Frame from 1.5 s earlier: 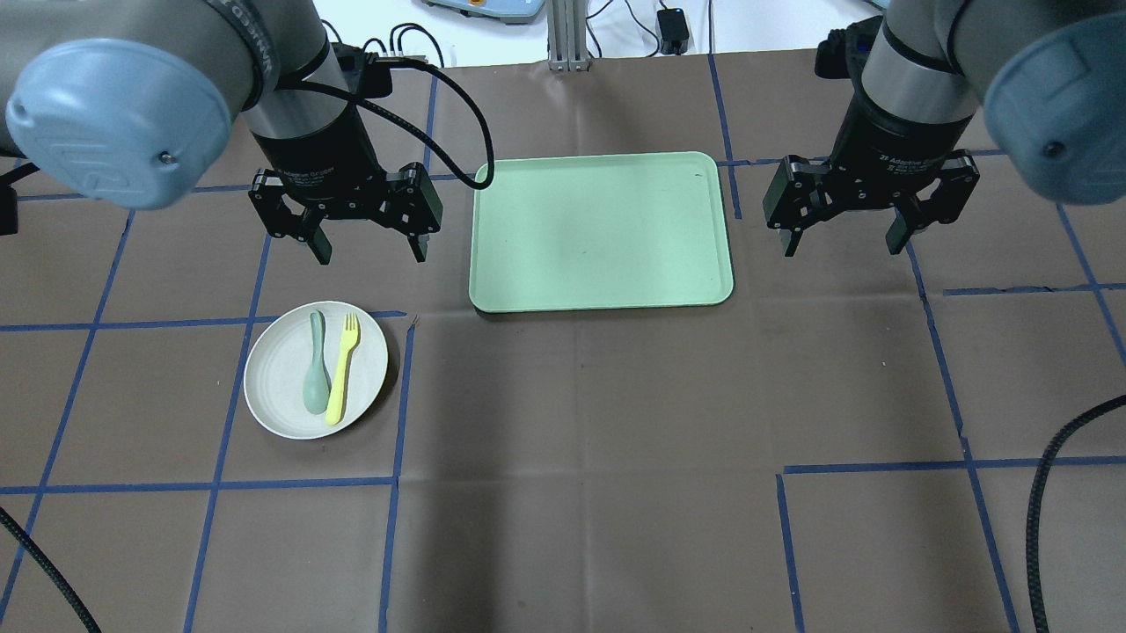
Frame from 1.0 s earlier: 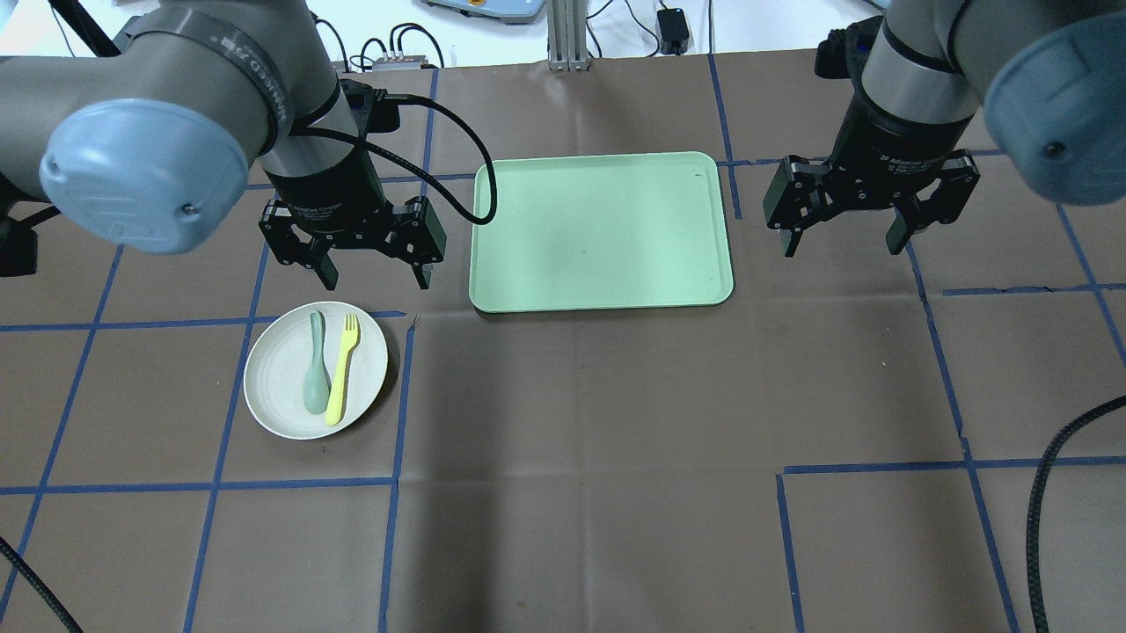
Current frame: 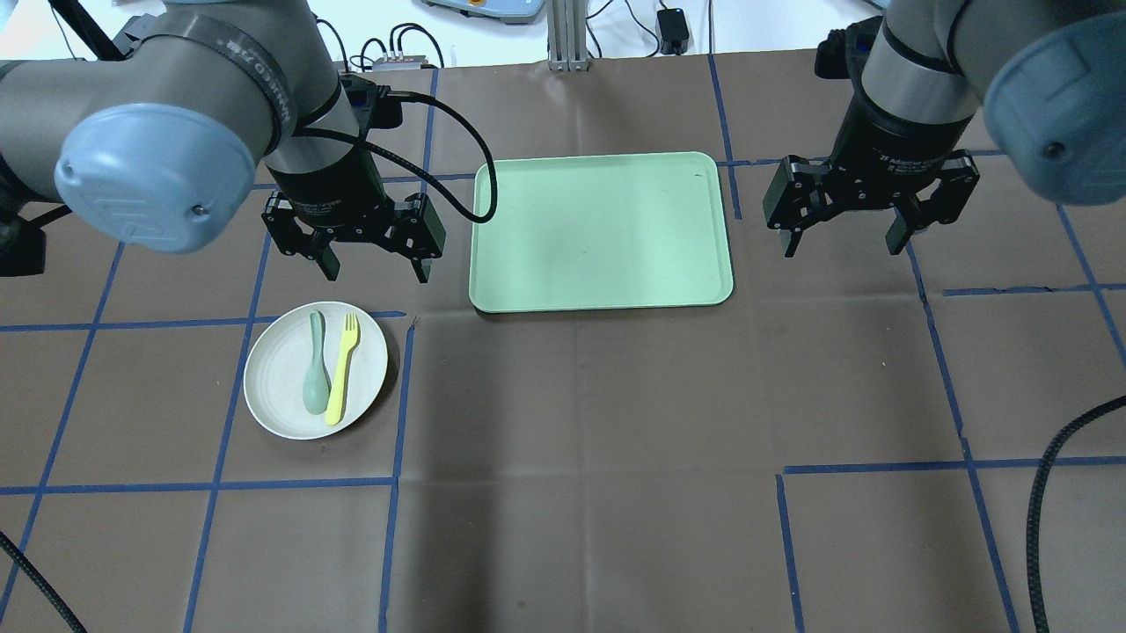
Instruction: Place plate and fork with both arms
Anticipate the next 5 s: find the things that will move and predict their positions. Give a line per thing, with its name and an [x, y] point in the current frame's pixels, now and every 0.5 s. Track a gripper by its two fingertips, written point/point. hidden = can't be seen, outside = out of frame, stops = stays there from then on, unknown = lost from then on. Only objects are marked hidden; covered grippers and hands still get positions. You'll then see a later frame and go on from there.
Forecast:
robot's left gripper: [340, 274]/[422, 274] [338, 275]/[421, 276] [312, 282]/[393, 282] [269, 312]/[340, 314] [253, 341]/[316, 345] [258, 348]/[319, 351] [247, 352]/[307, 355] [241, 365]/[294, 365] [242, 375]/[288, 373] [255, 372]/[277, 371] [268, 363]/[272, 363]

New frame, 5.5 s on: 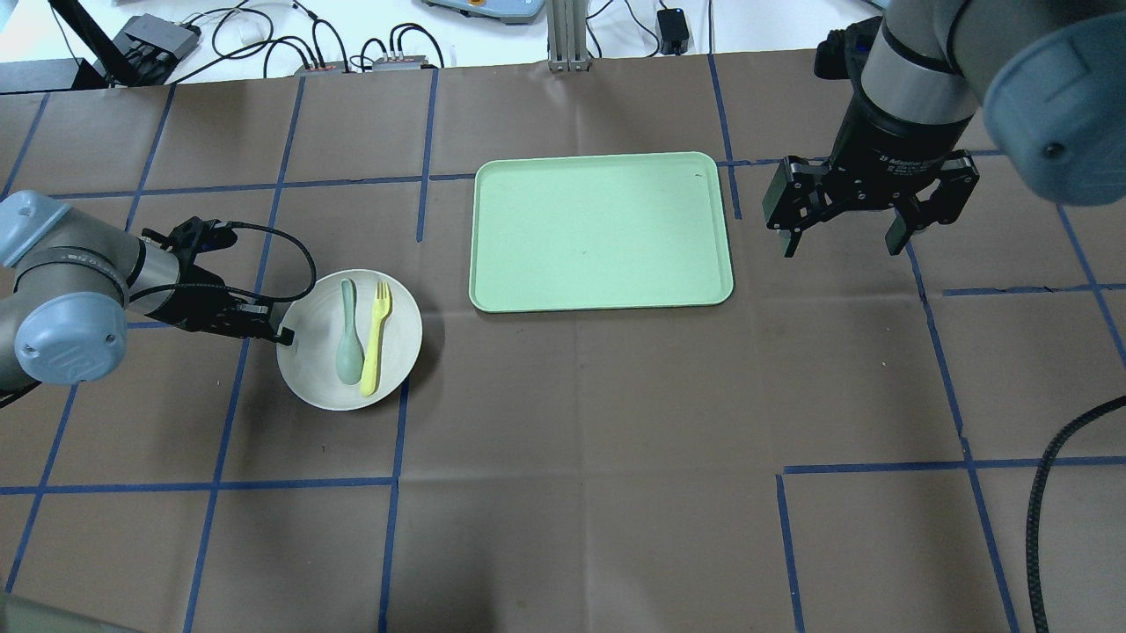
white round plate: [348, 339] [397, 302] [486, 258] [567, 225] [584, 211] stops
yellow fork: [375, 338] [421, 300] [507, 256] [583, 224] [600, 213] stops
grey-green spoon: [348, 334] [392, 299] [475, 256] [555, 223] [573, 211] stops
robot's left gripper: [288, 340]/[290, 340] [333, 314]/[335, 313] [421, 264]/[423, 264] [500, 223]/[503, 223] [520, 211]/[522, 210] [517, 214]/[531, 211] [478, 206]/[520, 198] [390, 205]/[462, 199] [333, 205]/[420, 200] [308, 198]/[399, 191] [304, 202]/[396, 194]
robot's right gripper: [791, 248]/[887, 247] [791, 248]/[887, 246] [791, 248]/[887, 247] [791, 248]/[887, 247] [791, 248]/[887, 247] [791, 248]/[887, 247] [791, 248]/[887, 247] [791, 248]/[886, 247] [791, 247]/[886, 246] [789, 229]/[883, 227] [755, 176]/[846, 173]

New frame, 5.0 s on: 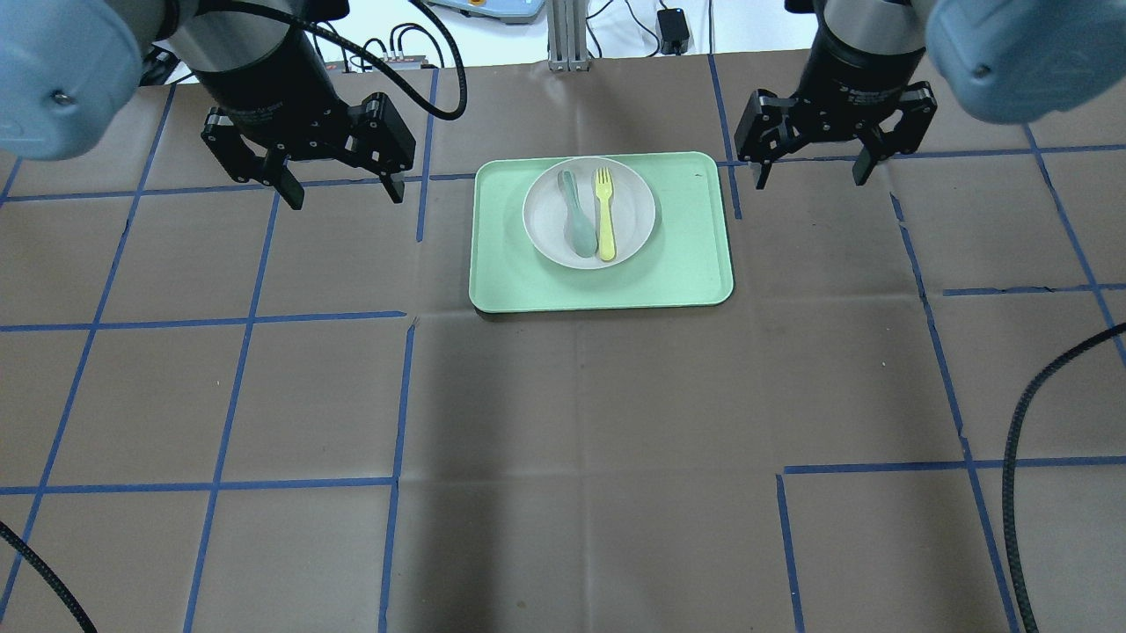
yellow fork: [605, 215] [605, 215] [605, 215] [605, 215] [605, 215] [605, 215] [605, 215] [607, 215] [606, 210] [601, 202] [616, 191]
robot's right gripper: [761, 181]/[852, 178] [641, 139]/[719, 134] [600, 158]/[660, 155] [607, 181]/[642, 179] [602, 199]/[633, 198] [597, 214]/[625, 212] [596, 222]/[624, 219] [599, 223]/[624, 221] [605, 219]/[616, 218] [598, 207]/[609, 207] [613, 192]/[625, 191]

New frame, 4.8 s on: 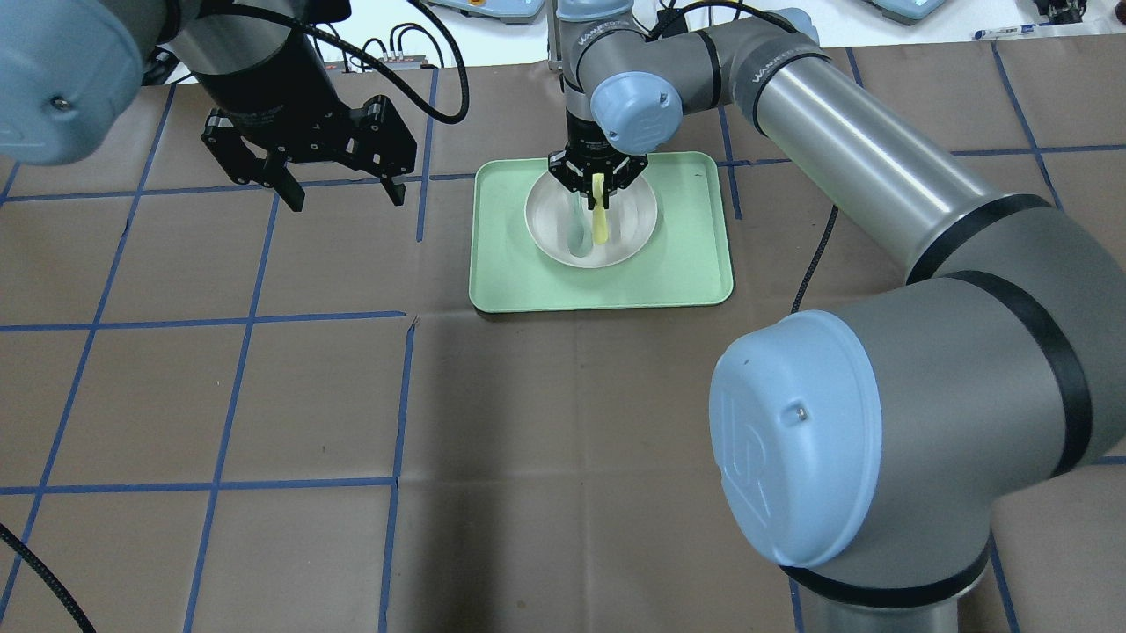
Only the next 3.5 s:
yellow fork: [600, 197] [646, 179] [700, 203] [700, 209] stops
robot's right gripper: [601, 197]/[613, 197] [657, 184]/[669, 183] [696, 209]/[708, 208] [693, 219]/[708, 218] [685, 192]/[737, 189] [732, 159]/[805, 152] [779, 190]/[866, 182] [787, 240]/[879, 236]

